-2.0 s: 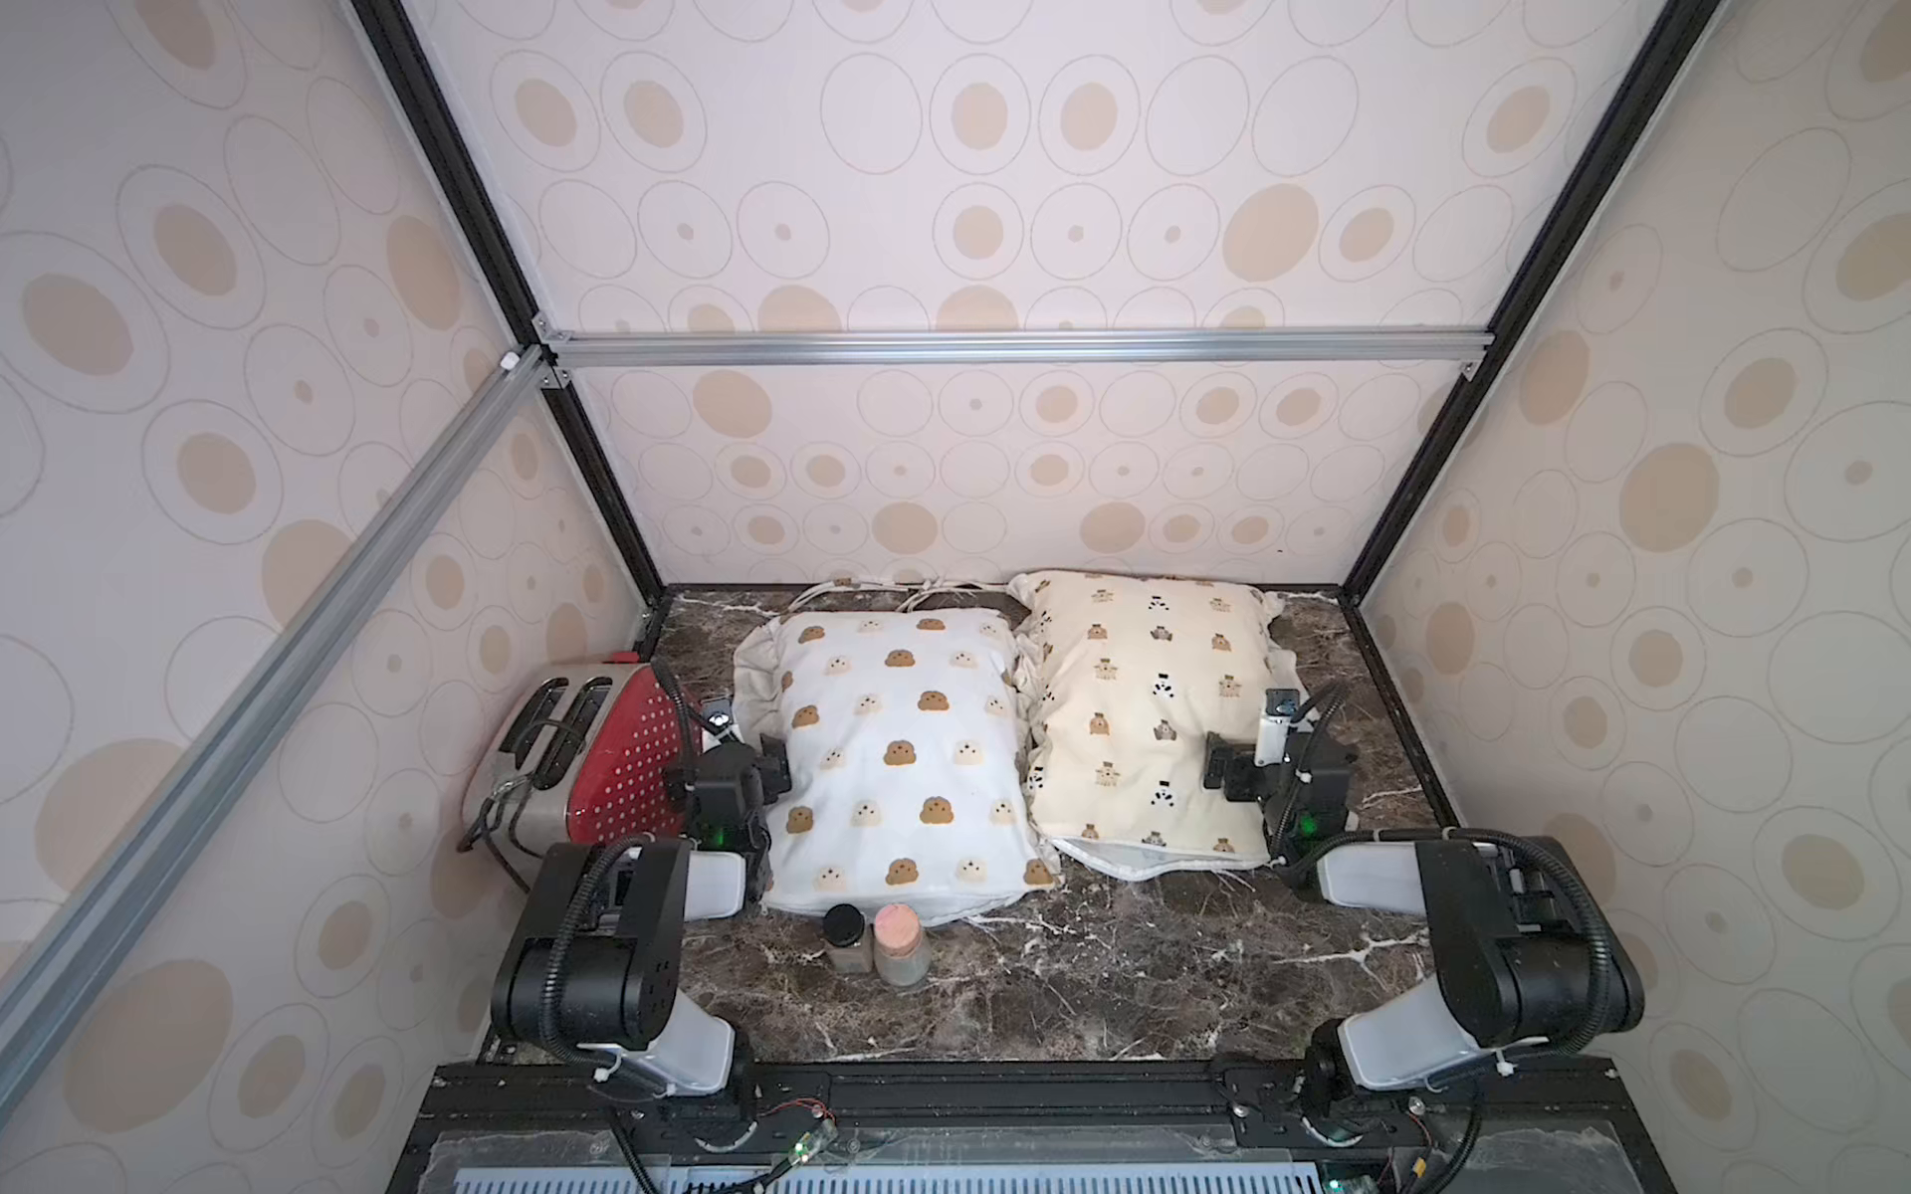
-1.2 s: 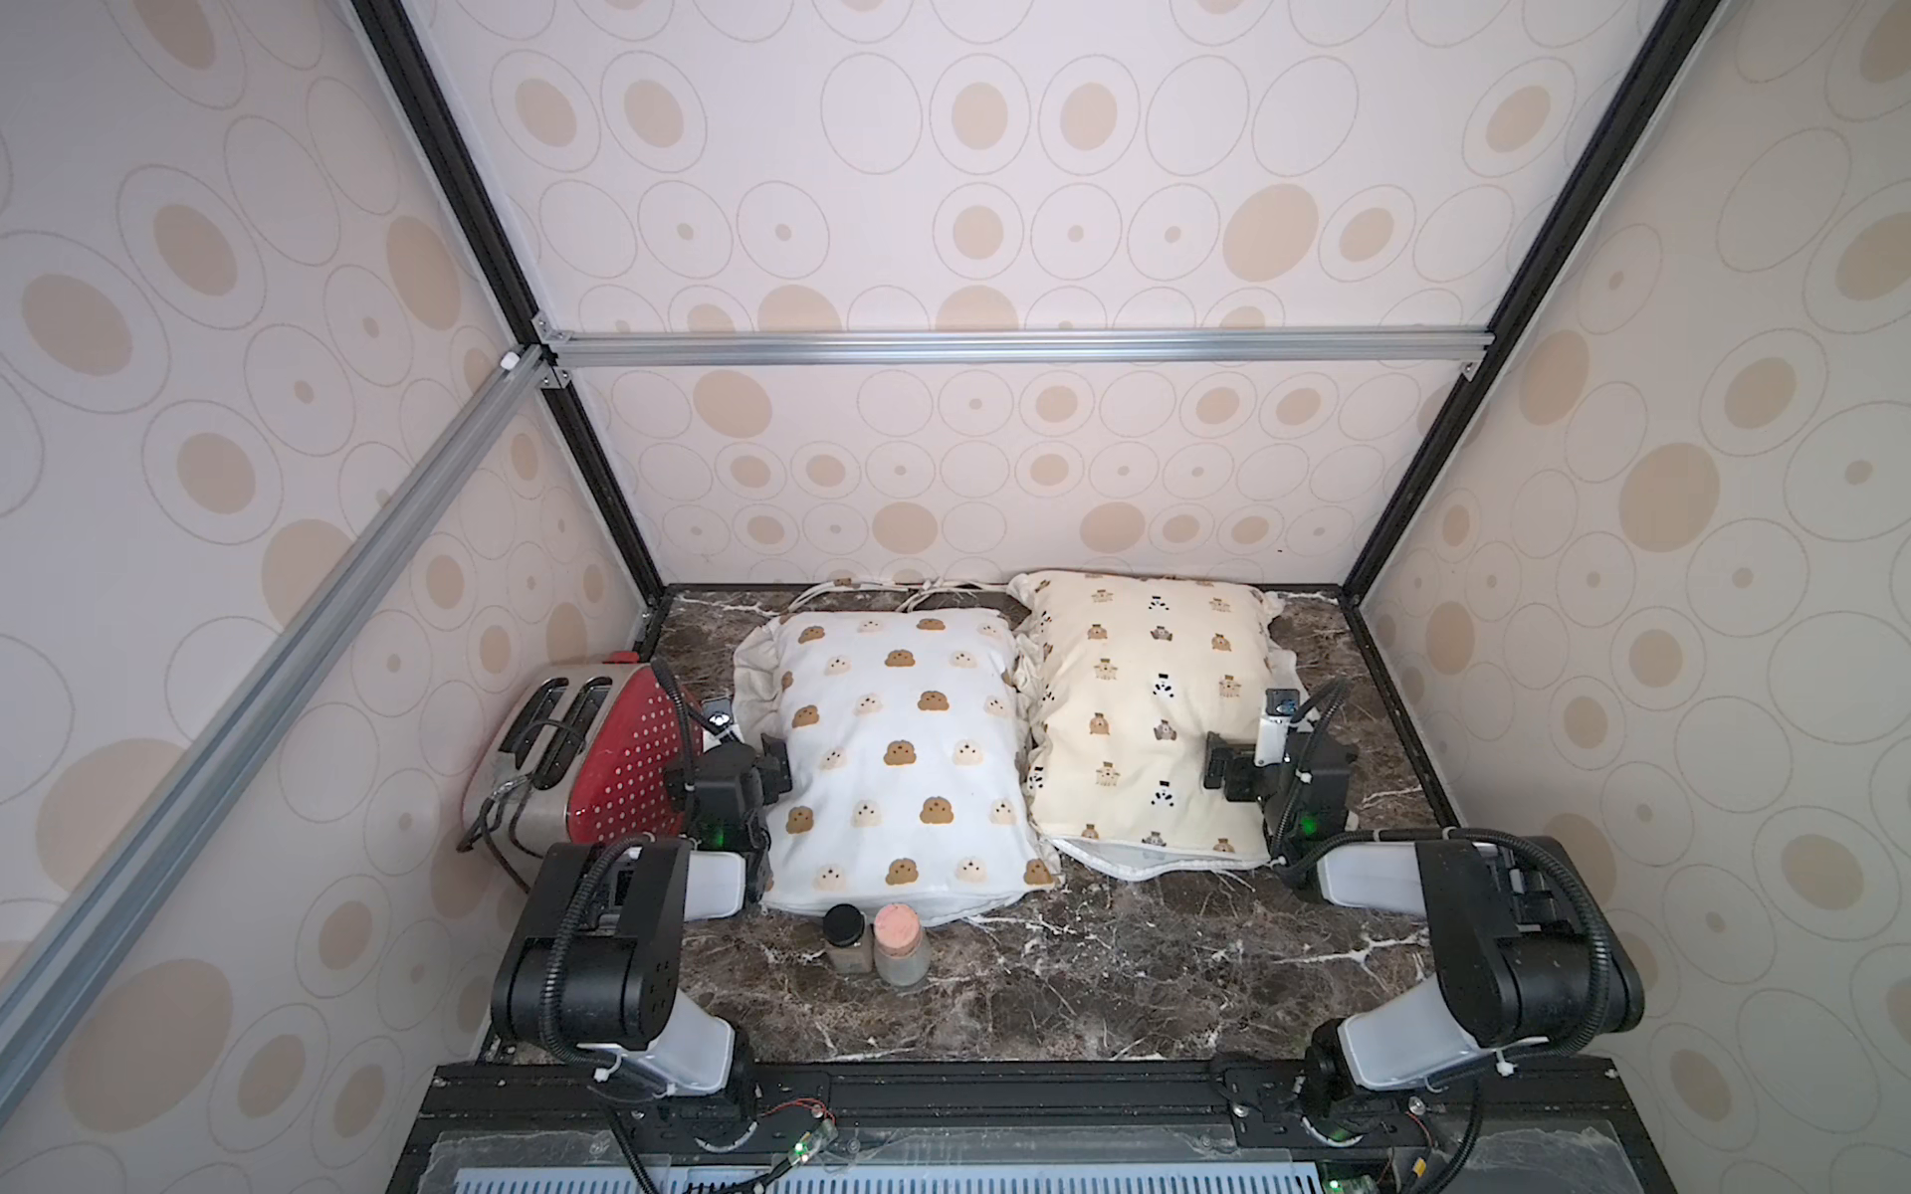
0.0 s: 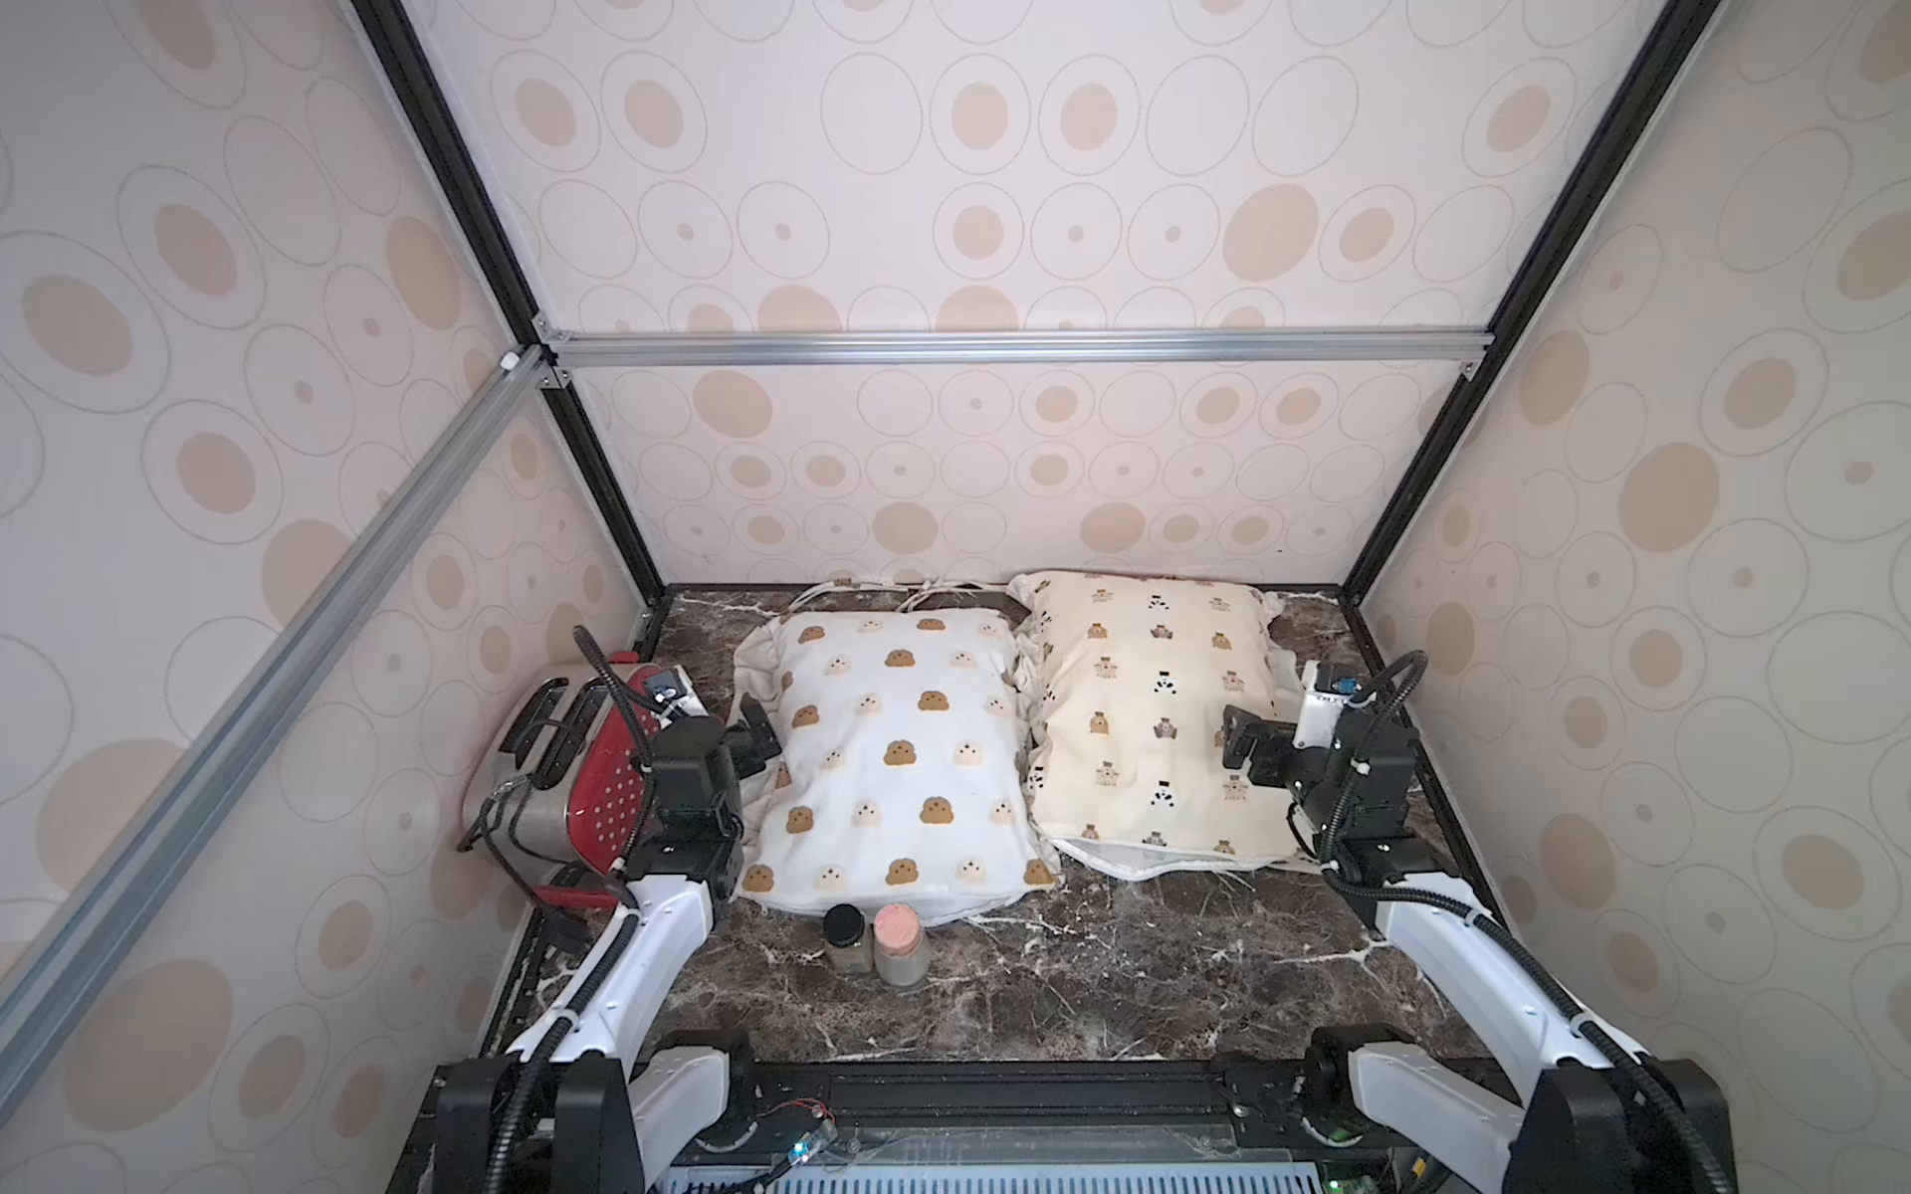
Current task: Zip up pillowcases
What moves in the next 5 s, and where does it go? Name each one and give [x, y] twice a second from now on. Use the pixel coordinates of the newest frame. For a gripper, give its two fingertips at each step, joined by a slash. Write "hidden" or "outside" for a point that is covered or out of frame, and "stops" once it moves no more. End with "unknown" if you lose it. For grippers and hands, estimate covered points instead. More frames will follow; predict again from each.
robot's left gripper: [668, 730]/[745, 699] [680, 746]/[748, 701] [775, 745]/[838, 708] [905, 766]/[970, 744] [995, 791]/[1047, 778] [1026, 798]/[1072, 786] [1038, 799]/[1085, 787] [1084, 802]/[1124, 794] [1039, 822]/[1074, 813] stops
robot's right gripper: [1238, 702]/[1316, 708] [1211, 745]/[1274, 767] [1152, 788]/[1215, 807] [1105, 838]/[1168, 852] [1083, 854]/[1144, 869] [1081, 856]/[1143, 870] [1094, 854]/[1157, 865] [1129, 842]/[1191, 859] [1116, 858]/[1175, 871] [1107, 870]/[1162, 883] [1105, 872]/[1160, 887]

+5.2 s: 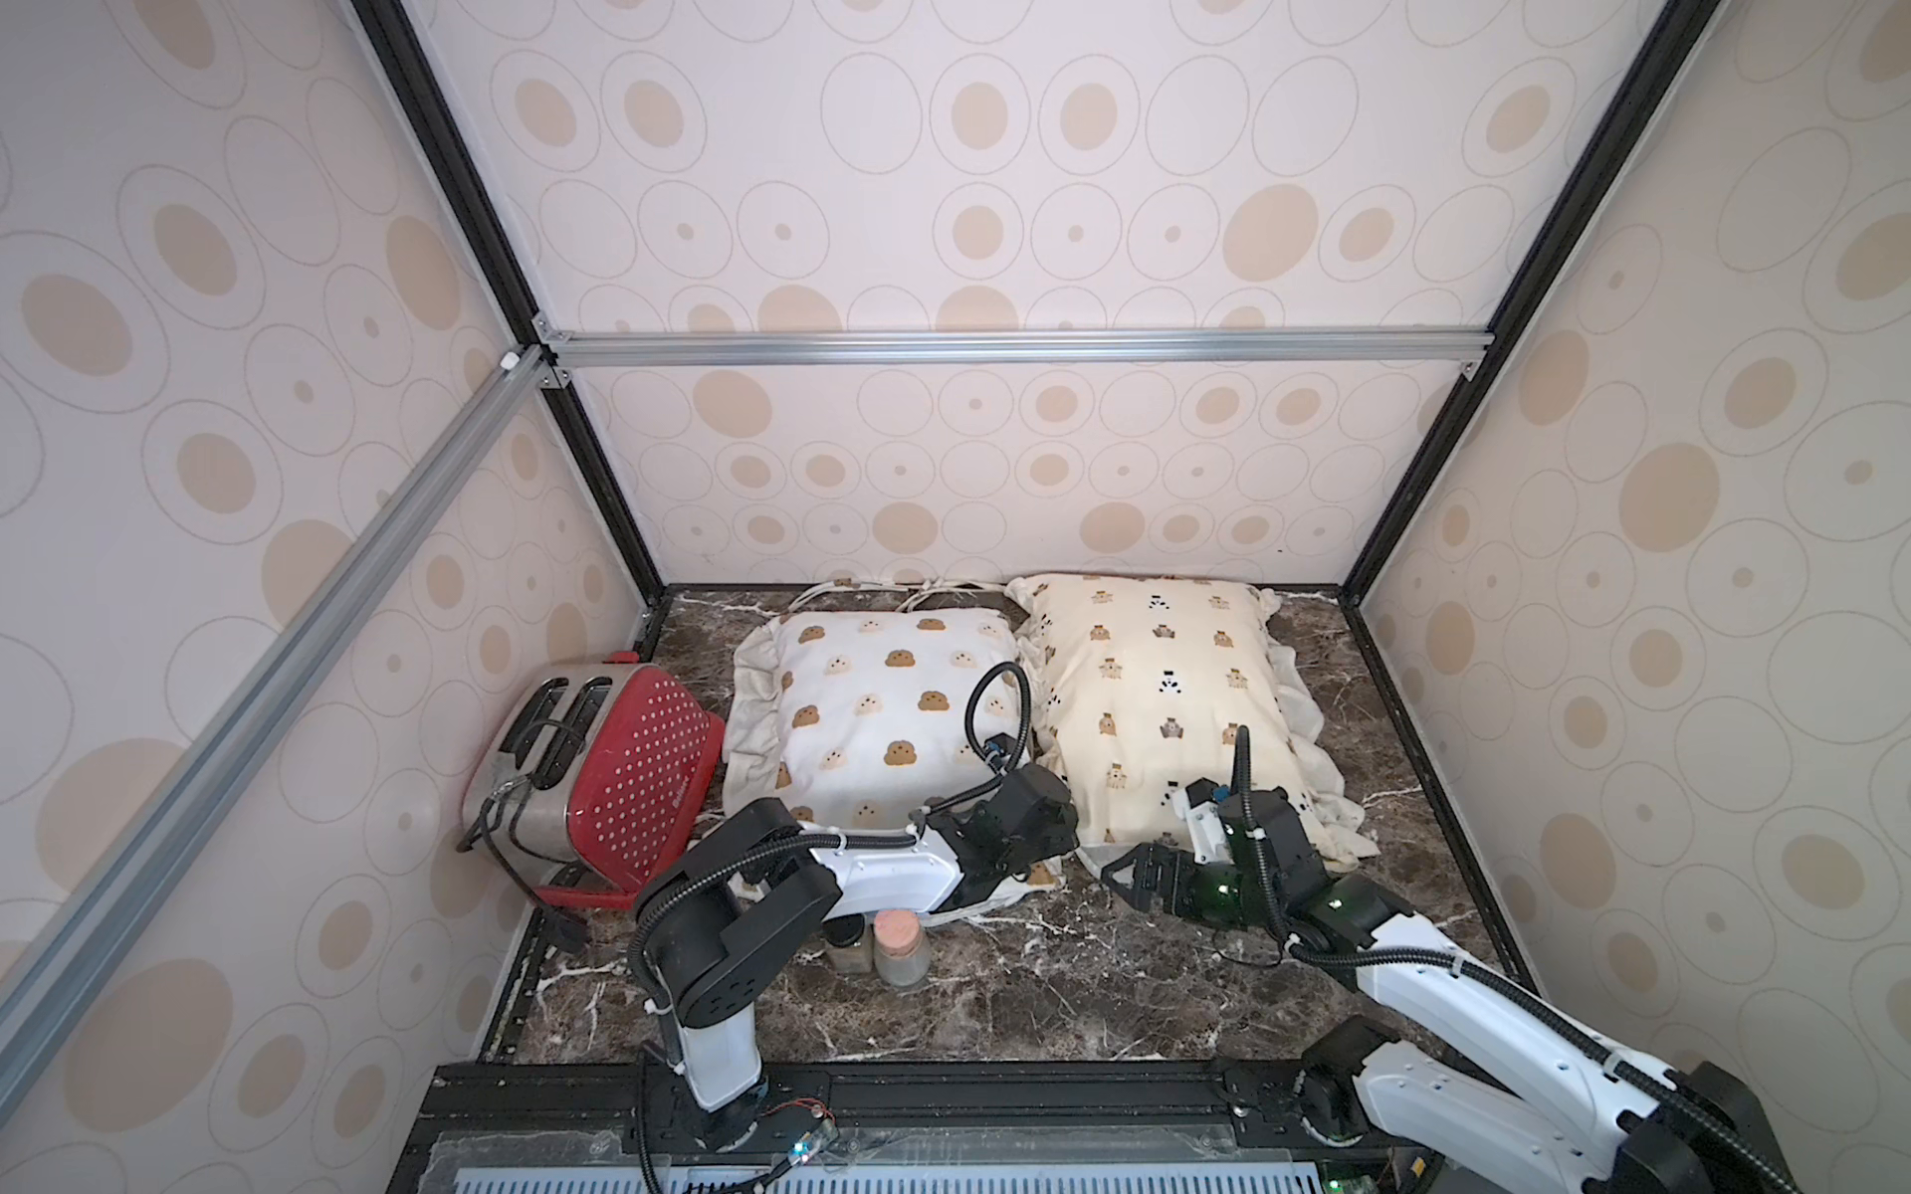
robot's left gripper: [1053, 820]/[1075, 812] [1066, 816]/[1072, 813] [1069, 817]/[1071, 817] [1075, 824]/[1076, 823] [1081, 827]/[1083, 826] [1090, 814]/[1092, 814] [1093, 817]/[1095, 817] stops
robot's right gripper: [1105, 872]/[1161, 887] [1106, 875]/[1161, 889] [1101, 875]/[1162, 891] [1089, 873]/[1159, 890] [1071, 857]/[1140, 875] [1104, 842]/[1178, 858] [1101, 866]/[1153, 872] [1075, 867]/[1095, 867] [1079, 860]/[1098, 857] [1083, 849]/[1100, 846] [1091, 842]/[1100, 840]

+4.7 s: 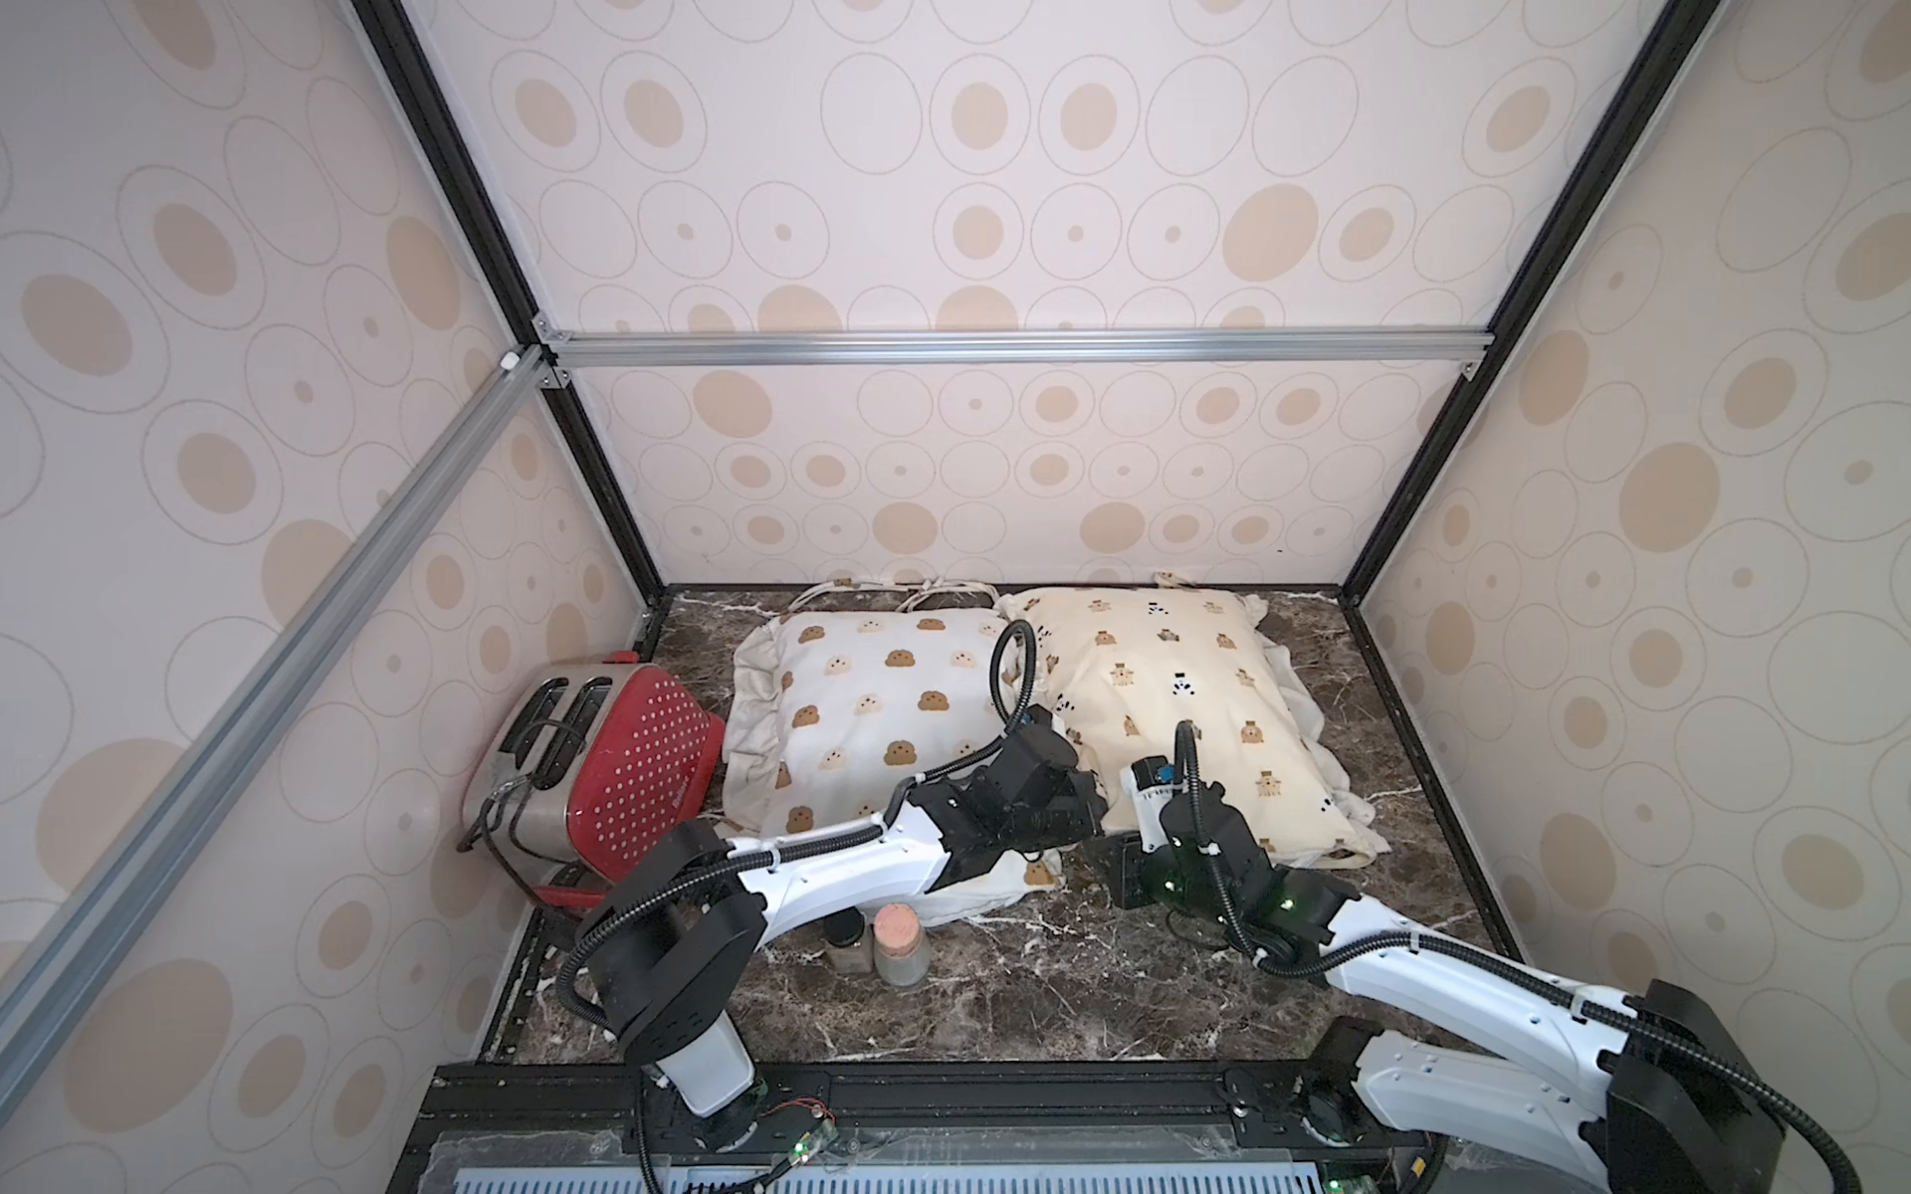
robot's left gripper: [1105, 809]/[1106, 809] [1104, 809]/[1106, 809] [1102, 808]/[1104, 808] [1099, 806]/[1101, 805] [1094, 800]/[1095, 800] [1081, 797]/[1083, 797] [1057, 788]/[1059, 787] [1044, 782]/[1046, 782] [1027, 772]/[1028, 771] stops
robot's right gripper: [1088, 845]/[1099, 843] [1094, 842]/[1097, 841] [1096, 841]/[1096, 841] [1099, 847]/[1099, 847] [1120, 850]/[1120, 850] [1144, 861]/[1144, 861] [1165, 870]/[1165, 870] [1190, 879]/[1190, 879] [1216, 887]/[1216, 887] [1251, 895]/[1251, 895] [1279, 881]/[1279, 881]

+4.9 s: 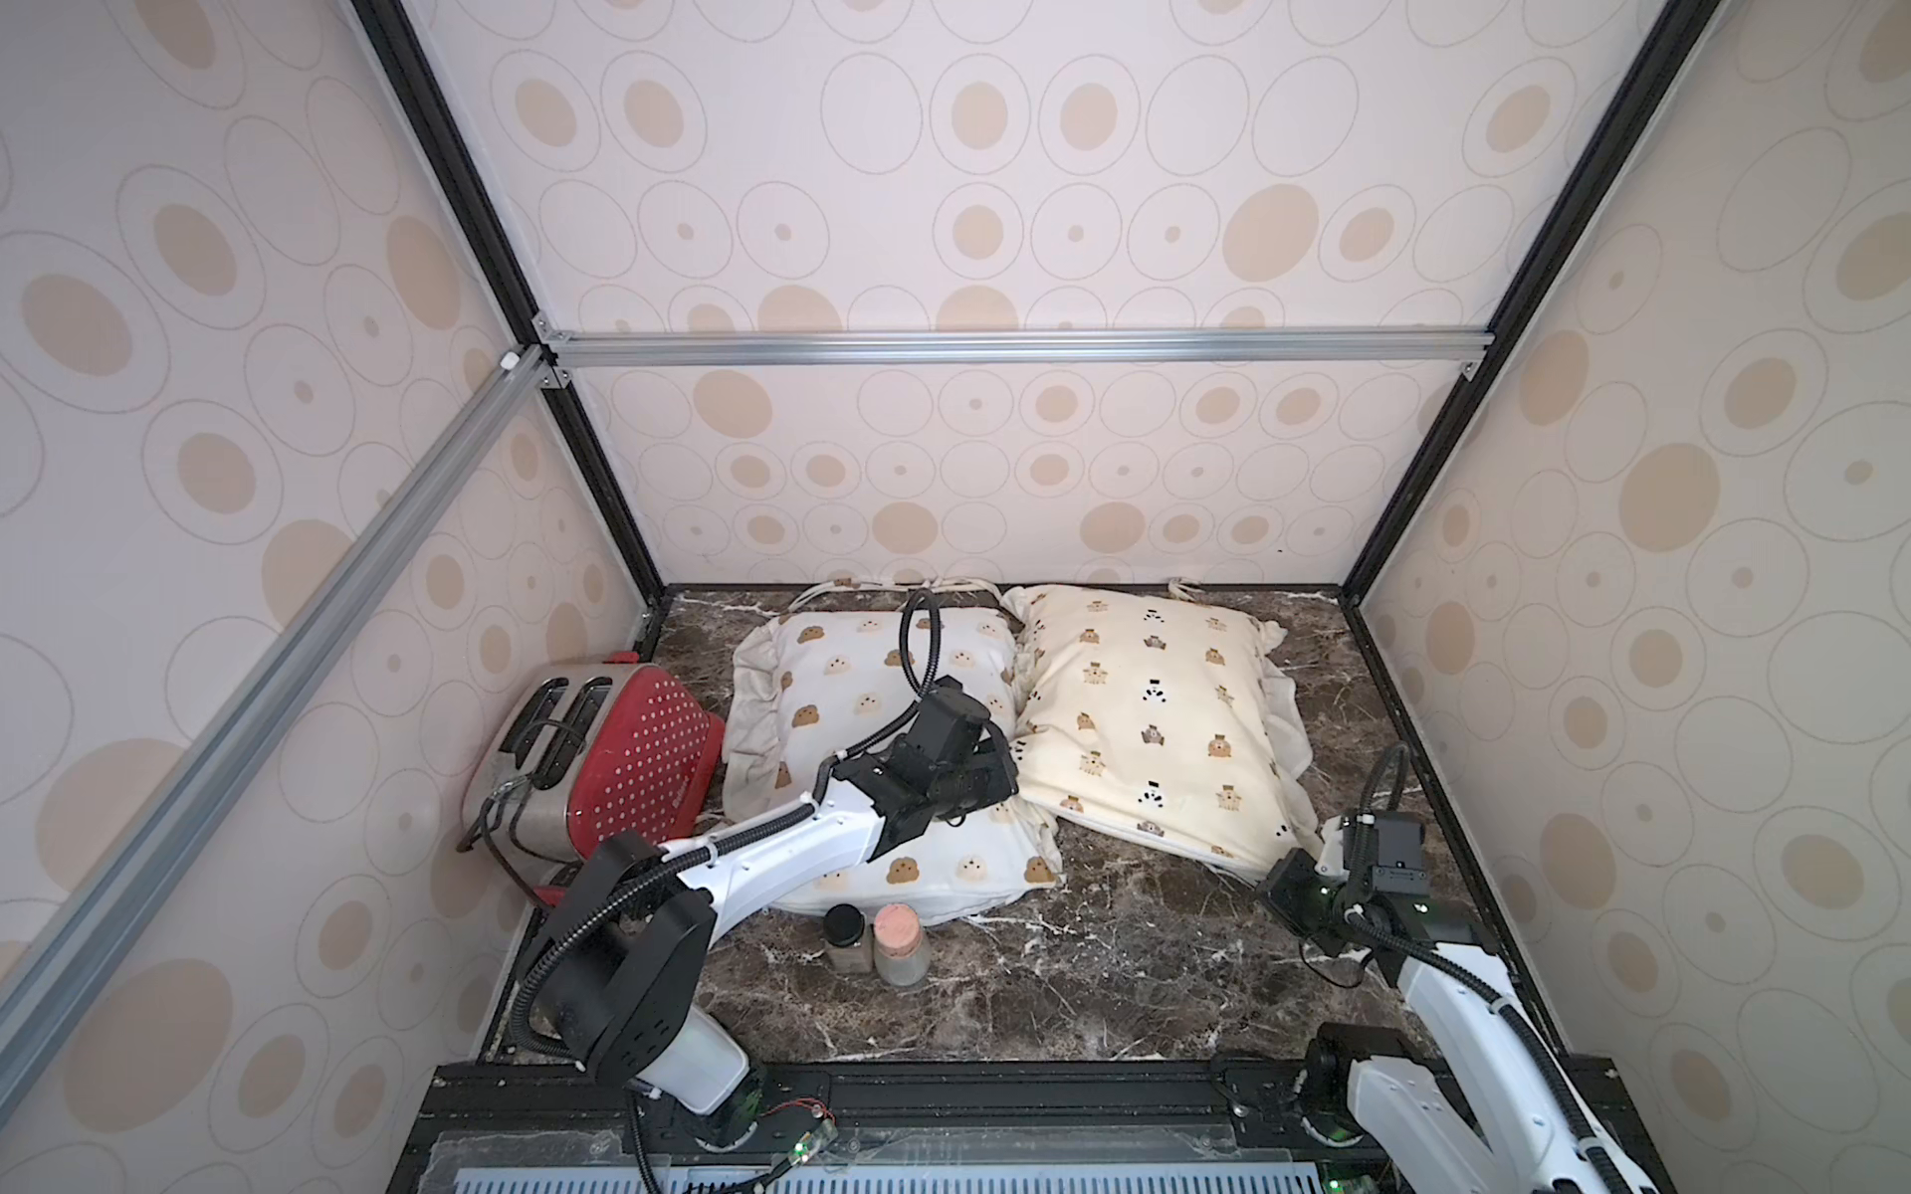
white bear-print pillow: [887, 758] [887, 758] [887, 758] [887, 758] [887, 758] [887, 758] [887, 758] [883, 740] [882, 719] stops
robot's left gripper: [1009, 768]/[1010, 767] [1059, 788]/[1060, 788] [1114, 807]/[1120, 807] [1073, 767]/[1134, 762] [959, 756]/[1039, 751] [849, 805]/[932, 794] [805, 833]/[889, 816] [770, 844]/[850, 815] [753, 858]/[811, 817] [769, 876]/[805, 839] [778, 863]/[806, 828]
robot's right gripper: [1275, 884]/[1275, 884] [1328, 839]/[1328, 839] [1360, 809]/[1363, 814] [1311, 770]/[1339, 808] [1135, 789]/[1182, 805] [1006, 835]/[1055, 837] [923, 821]/[969, 819] [911, 787]/[957, 783] [951, 712]/[996, 713] [951, 741]/[996, 739] [939, 801]/[985, 797]

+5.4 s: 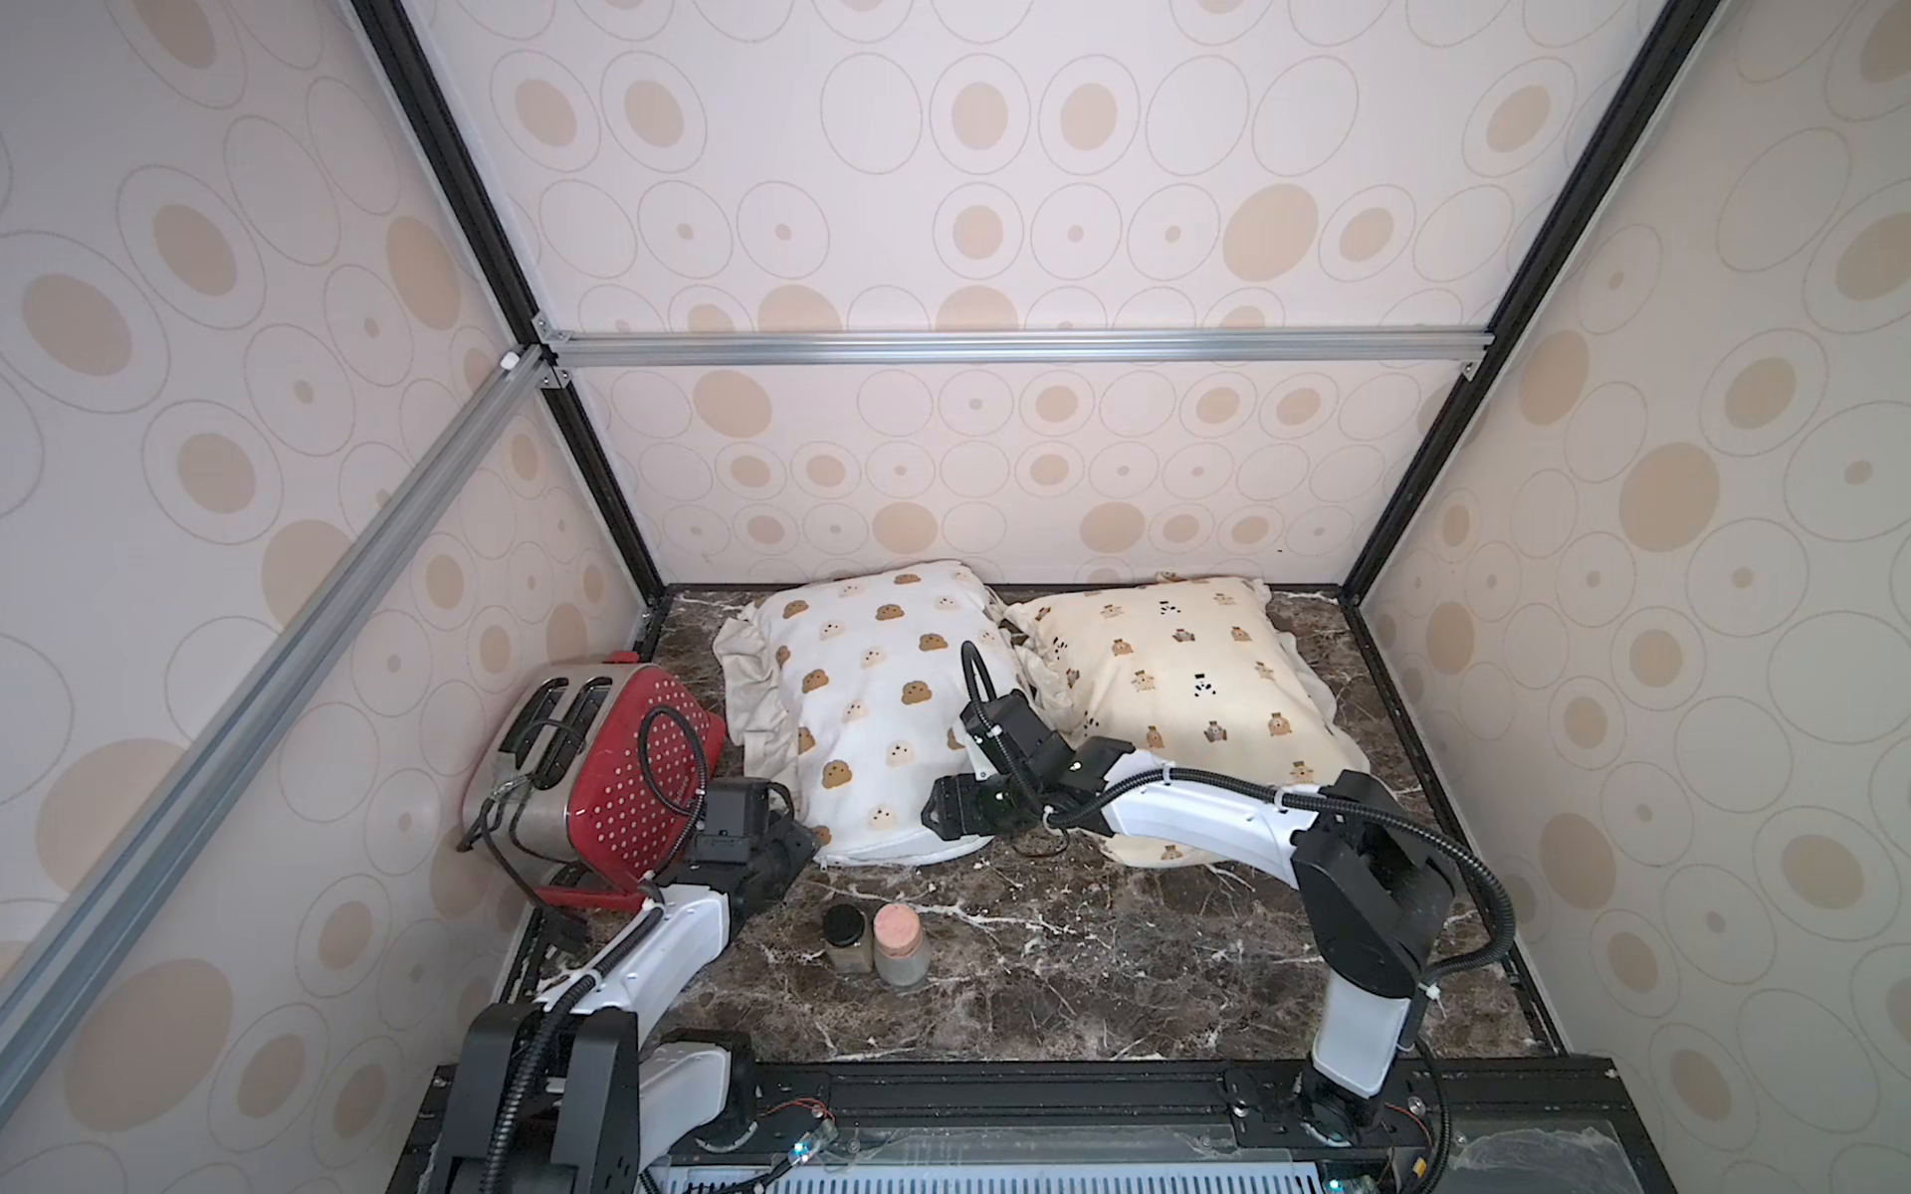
robot's left gripper: [787, 860]/[807, 834] [802, 846]/[805, 843] [807, 819]/[809, 817] [840, 769]/[842, 767] stops
robot's right gripper: [922, 813]/[968, 809] [913, 813]/[959, 810] [912, 780]/[957, 778] [921, 730]/[965, 732] [891, 776]/[936, 773] [857, 798]/[891, 795] [850, 830]/[880, 825] [842, 814]/[871, 809] [836, 811]/[865, 806] [827, 801]/[851, 795] [837, 803]/[847, 801]

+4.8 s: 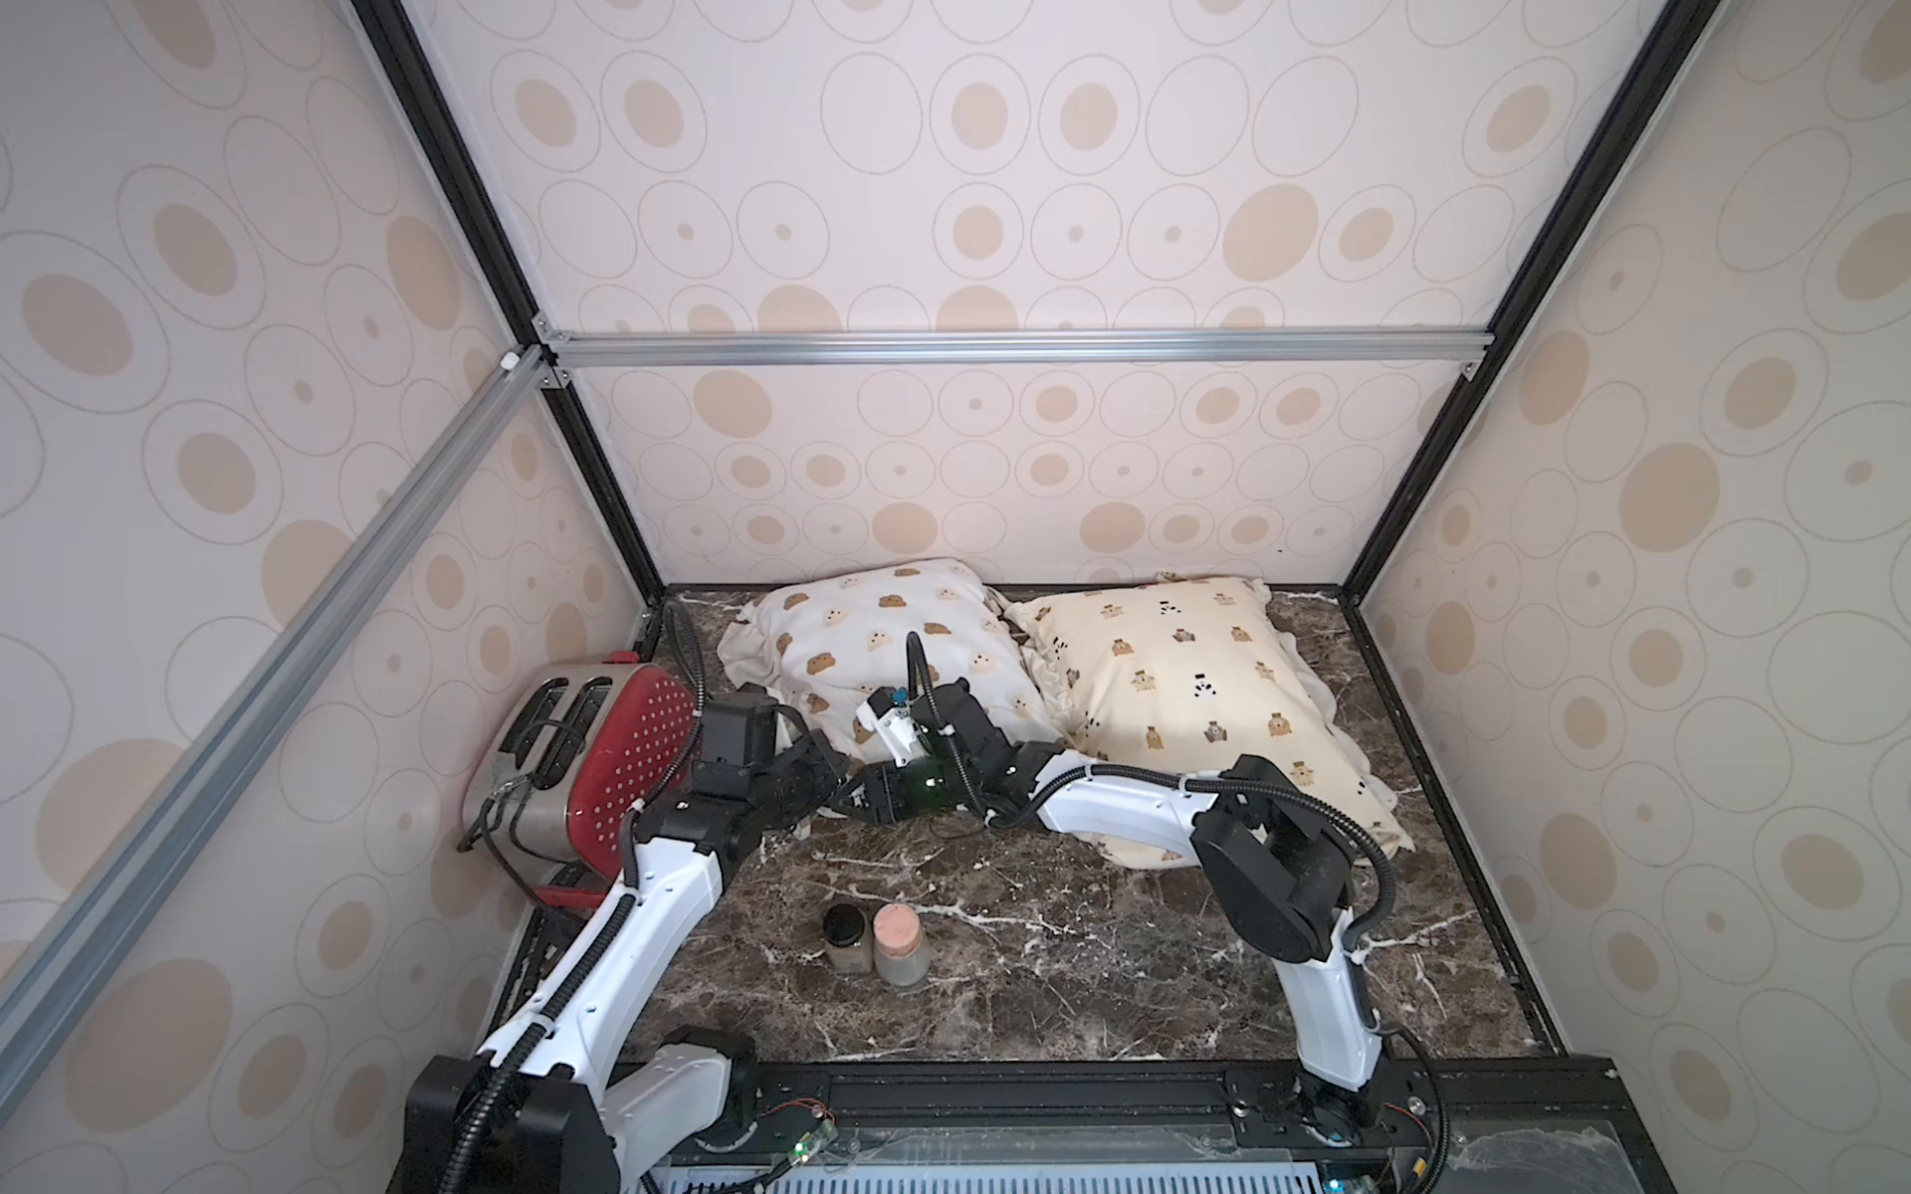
robot's left gripper: [846, 764]/[848, 762] [847, 766]/[849, 765] [846, 768]/[849, 767] [844, 767]/[846, 765] [843, 766]/[846, 765] [840, 765]/[842, 764] [821, 763]/[823, 761] [796, 765]/[798, 763] [781, 767]/[783, 765] [758, 756]/[760, 754] [742, 759]/[744, 757]
robot's right gripper: [831, 799]/[846, 796] [840, 801]/[843, 800] [846, 809]/[854, 807] [845, 819]/[853, 817] [847, 816]/[849, 816] [853, 814]/[853, 814] [867, 821]/[867, 821] [904, 830]/[904, 830] [955, 836]/[955, 836] [983, 841]/[983, 841] [1008, 855]/[1008, 855]

